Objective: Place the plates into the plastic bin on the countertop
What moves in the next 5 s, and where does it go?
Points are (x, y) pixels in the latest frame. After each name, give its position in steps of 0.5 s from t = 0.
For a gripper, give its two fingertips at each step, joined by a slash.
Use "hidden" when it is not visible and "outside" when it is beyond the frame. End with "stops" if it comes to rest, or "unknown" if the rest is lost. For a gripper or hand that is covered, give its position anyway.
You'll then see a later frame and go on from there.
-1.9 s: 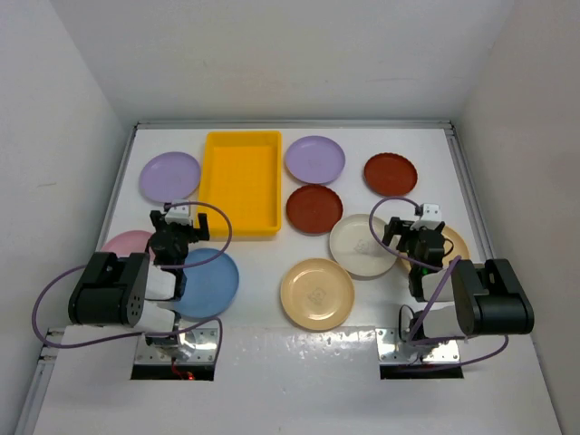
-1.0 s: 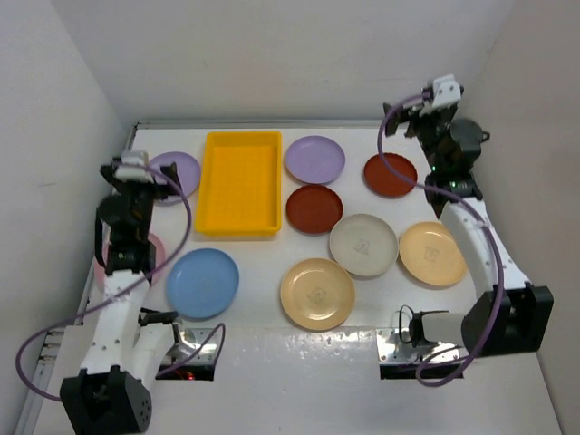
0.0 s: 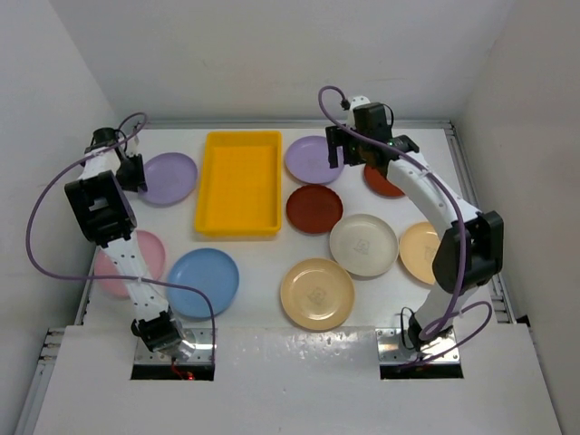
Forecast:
purple plate: (168, 178) (155, 165) (208, 109) (231, 156) (239, 182) stops
purple plate: (314, 160) (314, 160) (314, 160) (314, 160) (315, 159) (315, 156) (303, 109) (252, 156) (239, 175) stops
robot's left gripper: (138, 190)/(145, 189) (125, 162)/(125, 162) (175, 101)/(175, 101) (213, 163)/(213, 163) (210, 162)/(218, 163) (170, 132)/(186, 133) (95, 195)/(112, 189) (88, 199)/(106, 192) (88, 200)/(104, 193) (92, 211)/(109, 207) (100, 259)/(113, 255)
robot's right gripper: (333, 157)/(360, 152) (336, 150)/(364, 148) (350, 156)/(377, 159) (352, 153)/(376, 159) (340, 165)/(352, 171) (345, 166)/(345, 166) (345, 113)/(345, 113) (268, 151)/(268, 151) (268, 165)/(270, 165) (260, 163)/(270, 162) (258, 138)/(274, 135)

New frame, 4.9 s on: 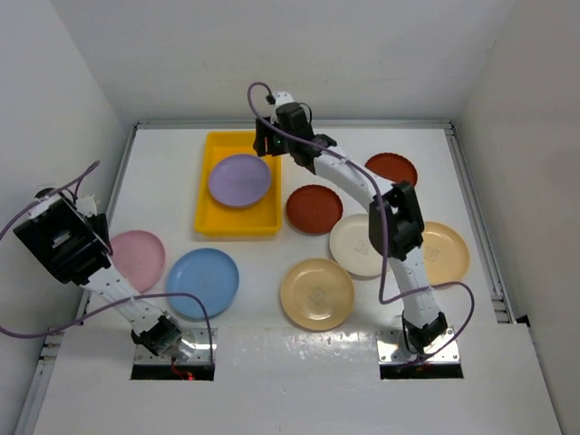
pink plate: (130, 263) (134, 254) (137, 164) (221, 154) (237, 172) (240, 179) stops
cream plate: (363, 245) (363, 245) (363, 245) (363, 245) (363, 245) (363, 245) (357, 243) (351, 237) (324, 160) (244, 160) (240, 173)
robot's left gripper: (97, 255)/(112, 252) (106, 258)/(106, 258) (81, 170)/(81, 170) (194, 146)/(194, 146) (211, 165)/(212, 165) (205, 165)/(214, 167) (166, 174)/(178, 177) (162, 182)/(174, 185) (153, 184)/(165, 186) (144, 196)/(156, 197) (144, 202)/(156, 203)
robot's right gripper: (258, 144)/(273, 141) (293, 140)/(309, 139) (325, 146)/(341, 148) (344, 157)/(361, 161) (349, 161)/(369, 166) (364, 214)/(387, 217) (378, 229)/(385, 228) (384, 229)/(385, 228) (353, 150)/(353, 150) (278, 157)/(278, 157) (272, 169)/(274, 169)

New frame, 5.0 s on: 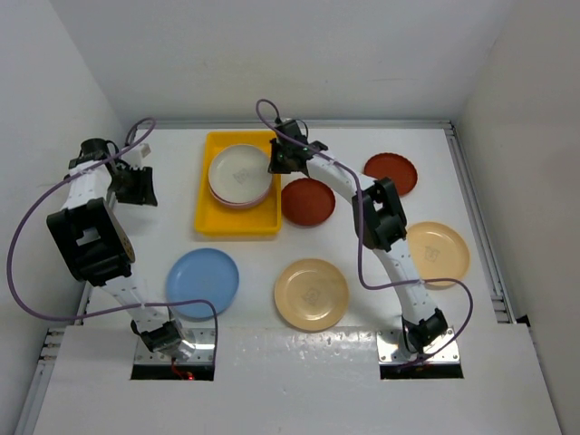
blue plate: (202, 283) (202, 283) (199, 281) (200, 276) (214, 249) (228, 195) (237, 165) (237, 172) stops
tan plate: (311, 295) (311, 295) (311, 295) (311, 295) (311, 295) (311, 295) (311, 295) (311, 295) (311, 295) (308, 293) (282, 248)
robot's left gripper: (144, 202)/(156, 203) (155, 226)/(168, 231) (176, 264)/(186, 270) (178, 264)/(178, 264) (197, 221)/(197, 221) (209, 149)/(209, 149) (210, 152)/(210, 152) (210, 160)/(215, 162) (207, 161)/(217, 165) (201, 152)/(212, 157) (183, 157)/(194, 161)
robot's right gripper: (272, 169)/(274, 169) (262, 169)/(276, 167) (287, 148)/(305, 146) (314, 167)/(332, 166) (322, 167)/(337, 168) (324, 164)/(338, 165) (333, 165)/(349, 167) (336, 185)/(354, 186) (331, 262)/(348, 255) (335, 274)/(335, 274) (314, 231)/(314, 231)

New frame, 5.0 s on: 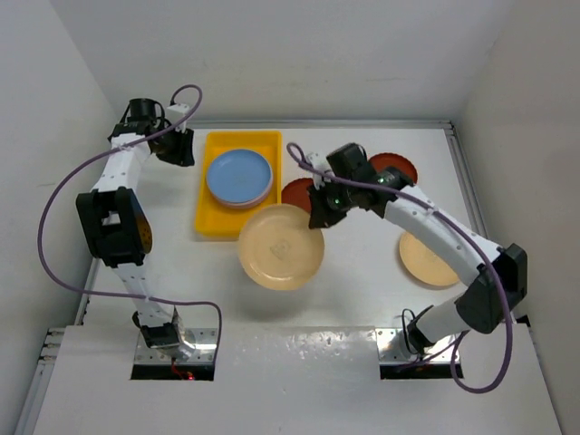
tan plate: (281, 247) (248, 182) (236, 162) (235, 166) (237, 172) (238, 174) (238, 174) (238, 174) (238, 174) (238, 174) hidden
tan plate: (434, 254) (434, 254) (434, 254) (434, 254) (434, 254) (434, 254) (434, 254) (434, 253) (431, 235) (357, 122) (252, 175)
robot's left gripper: (182, 158)/(193, 162) (158, 165)/(170, 167) (158, 169)/(171, 171) (157, 172)/(169, 173) (155, 168)/(168, 169) (153, 155)/(166, 157) (169, 149)/(181, 152) (161, 125)/(175, 130) (163, 129)/(178, 134) (203, 115)/(218, 124) (219, 158)/(231, 165)
robot's right gripper: (311, 224)/(311, 224) (270, 157)/(270, 157) (268, 163)/(268, 163) (263, 167)/(268, 168) (267, 170)/(275, 171) (309, 148)/(335, 148) (444, 256)/(465, 278) (444, 270)/(452, 284) (457, 256)/(457, 256) (379, 132)/(379, 132) (278, 166)/(278, 166)

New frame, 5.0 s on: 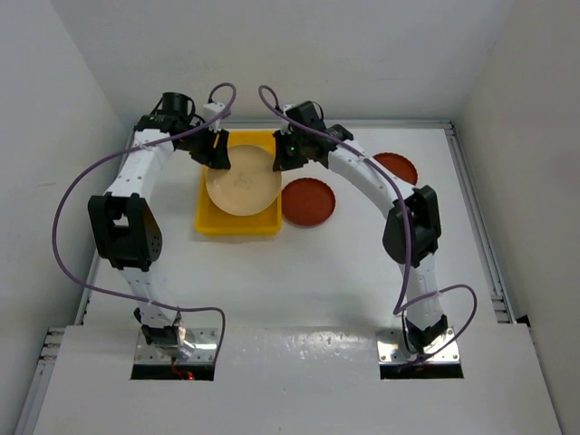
tan plate: (243, 179) (245, 179) (227, 162) (236, 170) stops
dark red plate: (307, 201) (307, 201) (307, 201) (307, 201) (307, 201) (307, 201) (307, 201) (308, 201) (322, 201) (299, 136) (249, 155)
robot's left gripper: (219, 160)/(230, 166) (222, 162)/(222, 162) (200, 152)/(200, 152) (206, 165)/(212, 166) (202, 162)/(212, 164) (215, 143)/(228, 149) (301, 160)/(315, 176) (300, 177)/(311, 188) (310, 185)/(310, 185) (293, 125)/(293, 125) (211, 142)/(211, 142)
robot's right gripper: (278, 166)/(278, 166) (279, 170)/(281, 170) (280, 169)/(294, 169) (300, 173)/(314, 174) (350, 181)/(364, 187) (355, 191)/(369, 198) (365, 201)/(380, 207) (367, 209)/(382, 215) (367, 208)/(382, 214) (380, 199)/(393, 209) (370, 193)/(382, 203)

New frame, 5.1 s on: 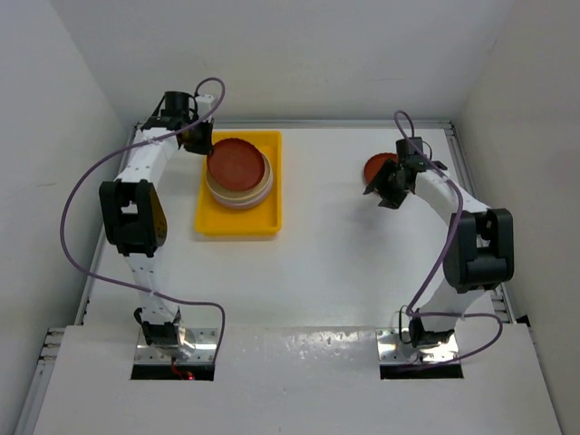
dark red plate: (391, 174) (391, 174) (388, 167) (387, 164) (382, 158) (372, 147) (274, 137) (241, 164) (238, 173) stops
robot's left gripper: (212, 150)/(212, 150) (208, 157)/(216, 158) (202, 148)/(212, 151) (172, 138)/(184, 141) (164, 144)/(176, 147) (151, 147)/(163, 148) (139, 151)/(151, 151) (143, 154)/(154, 153) (139, 155)/(150, 154) (138, 155)/(149, 154) (131, 170)/(142, 169)
robot's right gripper: (367, 193)/(379, 203) (377, 194)/(387, 206) (402, 192)/(409, 205) (406, 188)/(410, 198) (407, 176)/(413, 187) (406, 180)/(406, 180) (298, 122)/(298, 122) (271, 159)/(271, 159) (265, 163)/(271, 163) (259, 157)/(283, 155) (393, 159)/(425, 168)

